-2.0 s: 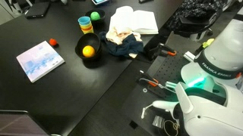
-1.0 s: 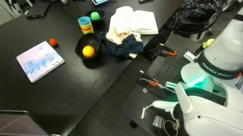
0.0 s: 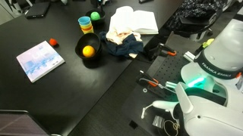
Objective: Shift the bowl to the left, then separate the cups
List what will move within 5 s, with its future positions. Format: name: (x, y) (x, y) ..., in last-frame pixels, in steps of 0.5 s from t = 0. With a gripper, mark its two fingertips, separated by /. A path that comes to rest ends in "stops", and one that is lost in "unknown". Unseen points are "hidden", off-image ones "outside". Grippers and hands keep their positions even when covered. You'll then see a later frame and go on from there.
black bowl: (88, 47) (88, 47) (88, 47) (88, 47) (88, 47) (88, 48) (87, 48) (84, 50) (78, 51) (75, 52) (75, 52)
orange fruit: (88, 51) (88, 51) (88, 51) (88, 51) (88, 51) (88, 52) (87, 52) (84, 53) (77, 55) (75, 56) (75, 56)
gripper: outside/(101, 10) (110, 9)/(98, 20) (104, 22)/(92, 32) (100, 29)/(88, 39) (102, 33)/(91, 43) (103, 35)/(92, 45) (100, 40)/(88, 48) (97, 43)/(85, 51) (89, 47)/(76, 55) (87, 49)/(75, 58) (89, 25)/(78, 34)

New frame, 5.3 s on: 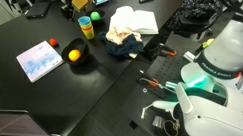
blue cup: (85, 24) (85, 24) (85, 24) (85, 24) (86, 23) (86, 22) (86, 18) (84, 9) (85, 5) (90, 15) (93, 27)
yellow cup: (87, 27) (87, 27) (87, 27) (87, 27) (87, 26) (87, 25) (88, 22) (86, 14) (86, 10) (91, 20) (94, 32)
gripper: (84, 11)/(73, 21) (84, 9)/(76, 19) (82, 17)/(76, 26) (84, 18)/(79, 27) (83, 22)/(81, 26) (83, 24)/(83, 24) (84, 20)/(83, 20) (80, 10)/(80, 11) (81, 5)/(81, 5) (86, 16)/(85, 16) (89, 29)/(88, 30)

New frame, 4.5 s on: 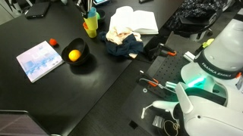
blue cup: (90, 16) (93, 28) (96, 38) (98, 46) (99, 50) (101, 49) (101, 48) (101, 46) (100, 44) (97, 39) (94, 38)
yellow cup: (92, 21) (94, 32) (97, 42) (99, 50) (100, 52) (102, 52) (102, 51) (102, 50) (101, 49) stops
gripper: (86, 17)/(86, 18) (89, 30)/(89, 30) (94, 41)/(93, 42) (95, 49)/(94, 50) (97, 52)/(96, 53) (100, 47)/(98, 53) (100, 43)/(97, 52) (99, 48)/(98, 50) (98, 46)/(97, 47) (94, 40)/(94, 41) (89, 36)/(89, 37)

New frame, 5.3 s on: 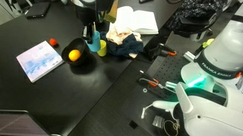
blue cup: (93, 42) (98, 49) (98, 59) (102, 65) (101, 63) stops
gripper: (90, 42)/(90, 43) (96, 51)/(95, 52) (96, 62)/(96, 63) (101, 68)/(101, 69) (99, 60)/(99, 66) (95, 46)/(93, 57) (87, 28)/(82, 38) (86, 26)/(81, 35) (87, 22)/(82, 30) (86, 26)/(83, 30) (85, 27)/(85, 28)

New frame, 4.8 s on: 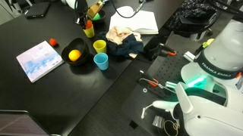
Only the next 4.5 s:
orange cup: (88, 27) (86, 22) (85, 17) (89, 17) (95, 26) (97, 33) (97, 39) stops
gripper: (85, 28)/(84, 29) (85, 25)/(85, 26) (81, 16)/(80, 16) (84, 14)/(84, 15) (92, 26)/(91, 26) (93, 33)/(93, 33) (94, 39)/(94, 39) (95, 34)/(92, 41) (96, 18)/(92, 29) (99, 7)/(97, 20)

